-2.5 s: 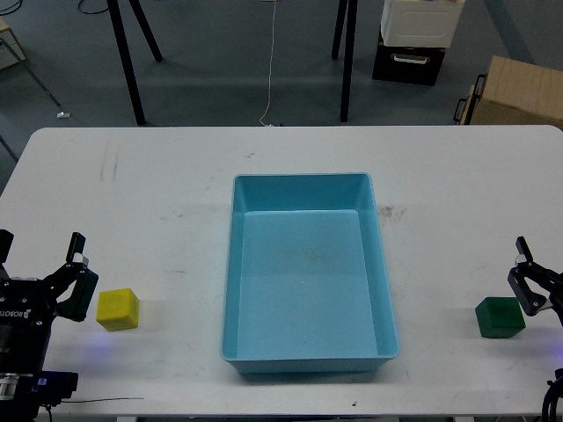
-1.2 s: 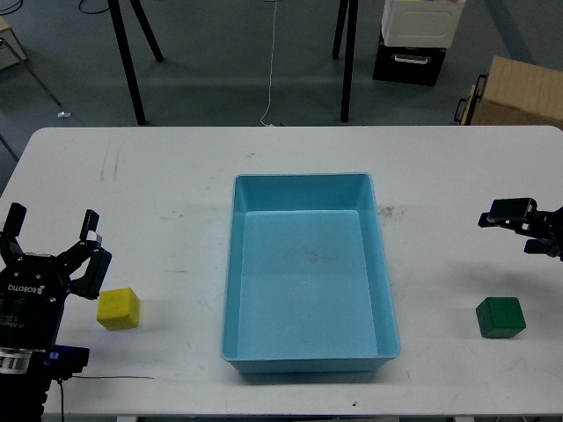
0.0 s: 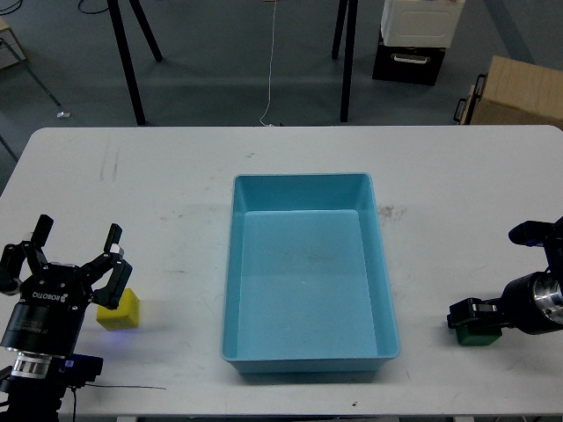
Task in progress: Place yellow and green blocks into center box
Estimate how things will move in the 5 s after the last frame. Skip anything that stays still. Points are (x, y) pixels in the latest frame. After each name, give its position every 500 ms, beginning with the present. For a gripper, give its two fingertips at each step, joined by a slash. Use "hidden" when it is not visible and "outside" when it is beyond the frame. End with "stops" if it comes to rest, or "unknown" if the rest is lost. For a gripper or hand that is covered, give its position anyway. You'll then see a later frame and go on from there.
green block: (476, 325) (406, 310) (306, 287) (290, 292) (284, 295) stops
robot's left gripper: (54, 217)/(118, 227) (57, 217)/(121, 228) (60, 219)/(123, 229) (60, 219)/(124, 230) (76, 209)/(139, 222) (77, 206)/(140, 221) (60, 206)/(125, 218) outside/(12, 151) outside/(23, 55) (213, 169)/(173, 197) (145, 268)/(94, 257)
robot's right gripper: (461, 318)/(469, 319) (416, 246)/(416, 246) (292, 261)/(311, 258) (274, 248)/(321, 247) outside/(344, 54) outside/(527, 6) outside/(550, 201) outside/(538, 209) outside/(531, 207) outside/(518, 215) outside/(517, 223)

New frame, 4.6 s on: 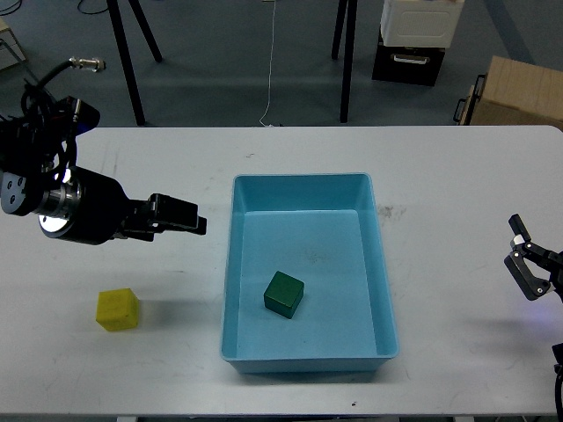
yellow block: (118, 309) (118, 309) (118, 309) (116, 309) (111, 294) (205, 226) (297, 264) (297, 272) (302, 263) (325, 281) (345, 301)
robot's left gripper: (206, 213)/(159, 224) (138, 276)/(88, 268) (140, 281)/(92, 279) (142, 299)/(94, 298) (102, 303)/(102, 303) (202, 179)/(202, 179) (311, 261)/(291, 252) (322, 270)/(274, 254) (314, 256)/(300, 253) (344, 273)/(297, 257) (355, 201)/(305, 210)
robot's right gripper: outside/(518, 215) outside/(518, 225) outside/(505, 233) (557, 218)/(495, 238) (556, 222)/(494, 242) (560, 223)/(498, 242) outside/(504, 253) (561, 237)/(500, 255) (557, 237)/(496, 256) stops

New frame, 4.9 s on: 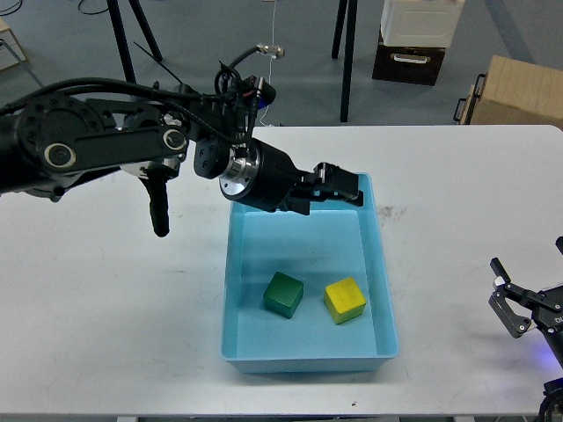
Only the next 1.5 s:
robot's left gripper: (349, 226)/(299, 228) outside/(260, 30) (7, 142)/(86, 160) (81, 275)/(145, 285)
robot's right gripper: (558, 242)/(498, 260) outside/(513, 218) outside/(502, 227) outside/(498, 256)

